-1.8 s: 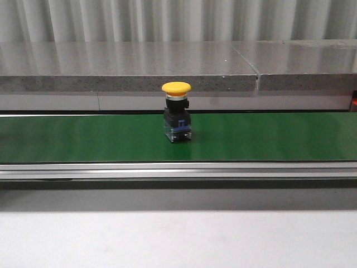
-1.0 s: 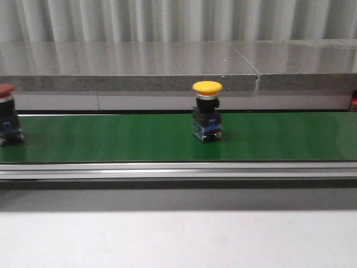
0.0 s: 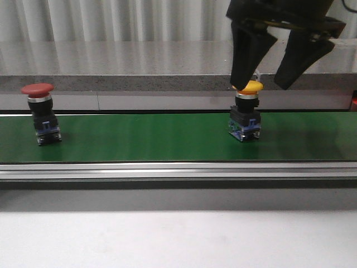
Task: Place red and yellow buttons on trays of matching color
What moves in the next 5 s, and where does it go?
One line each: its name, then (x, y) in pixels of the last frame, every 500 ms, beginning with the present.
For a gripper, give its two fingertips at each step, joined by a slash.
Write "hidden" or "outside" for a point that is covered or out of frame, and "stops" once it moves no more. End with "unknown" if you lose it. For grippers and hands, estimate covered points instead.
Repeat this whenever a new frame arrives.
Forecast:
yellow push button: (246, 111) (270, 96) (298, 62) hidden hidden hidden hidden hidden hidden hidden hidden
red push button: (43, 114) (62, 114) (80, 114) (99, 113) (117, 113) (135, 113) (153, 113) (171, 113) (191, 112) (209, 112) (229, 112)
robot's right gripper: (252, 85)/(288, 84) (251, 112)/(270, 110) (294, 63)/(316, 62) outside outside stops

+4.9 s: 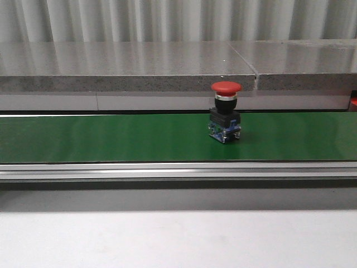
red push button: (225, 112) (243, 112) (262, 112) (283, 111) (302, 111) (314, 104) (349, 69) hidden hidden hidden hidden
robot's right gripper: outside outside outside outside (317, 90)/(352, 90) (307, 108)/(326, 107) (349, 66)/outside outside outside outside outside

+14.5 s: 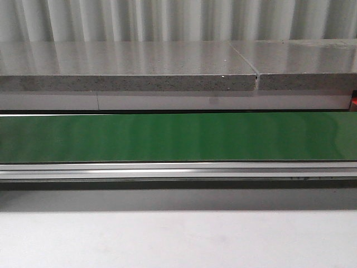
yellow push button with yellow tab: hidden hidden hidden (30, 113) (47, 112) (66, 112) (83, 112) (100, 112) (121, 112) (139, 112) (158, 112)

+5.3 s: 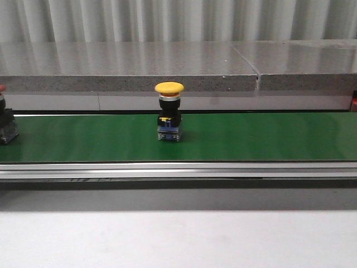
yellow push button with yellow tab: (170, 112) (189, 111) (208, 111) (226, 111) (240, 110) (254, 110) (262, 109) hidden hidden hidden hidden
red push button: (2, 114) (19, 114) (35, 114) (52, 113) (70, 113) (89, 113) (107, 113) (126, 113) (144, 112) (163, 112) (181, 112)
robot's right gripper: outside outside outside (309, 41)/(346, 41) (260, 83)/(293, 81) (251, 101)/(277, 98) (268, 89)/(291, 89) outside outside stops

